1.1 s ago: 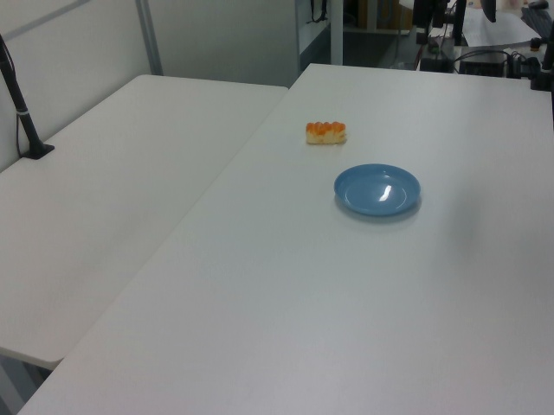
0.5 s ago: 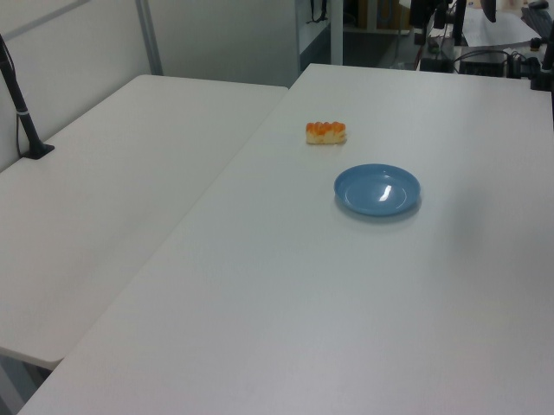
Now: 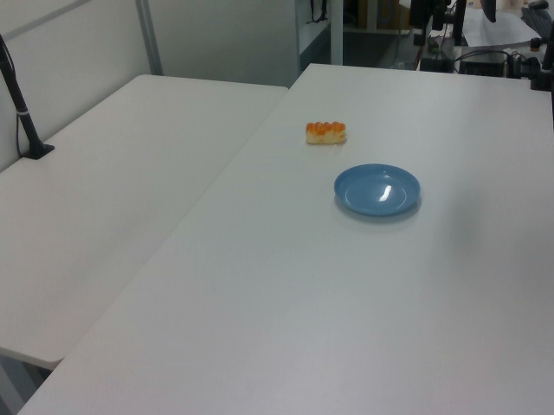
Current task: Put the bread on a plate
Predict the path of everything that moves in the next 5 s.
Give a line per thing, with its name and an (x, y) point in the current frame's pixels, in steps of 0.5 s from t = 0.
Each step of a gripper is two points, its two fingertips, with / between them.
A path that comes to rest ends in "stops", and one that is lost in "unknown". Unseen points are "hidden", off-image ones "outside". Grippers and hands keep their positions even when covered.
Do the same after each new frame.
gripper: (437, 29)/(420, 44) (435, 26)/(429, 41) (433, 18)/(434, 34) (415, 26)/(415, 43) (383, 41)/(380, 59) (358, 69)/(347, 86) (337, 97)/(325, 114) (326, 114)/(314, 132) (331, 106)/(318, 125) (336, 111)/(325, 131) (338, 118)/(329, 139)

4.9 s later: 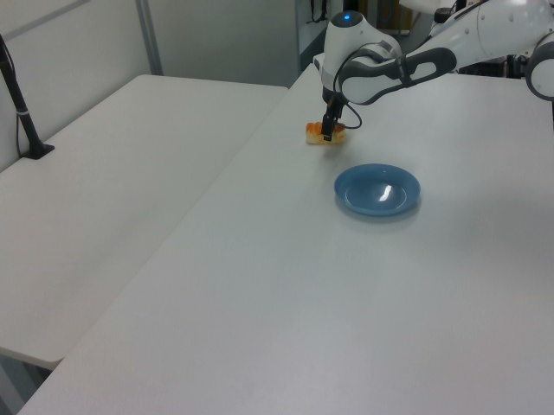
bread with orange top: (325, 133) (326, 133) (326, 123) (333, 97) (361, 92) (373, 144) (375, 169) (378, 179) (382, 185) stops
gripper: (337, 118)/(328, 139) (337, 126)/(332, 140) (335, 121)/(331, 130) (340, 94)/(336, 103) (372, 87)/(369, 95) (384, 138)/(381, 147) (386, 163)/(382, 173) (389, 170)/(383, 183) (391, 159)/(379, 183) (412, 67)/(396, 86) (438, 15)/(422, 28)

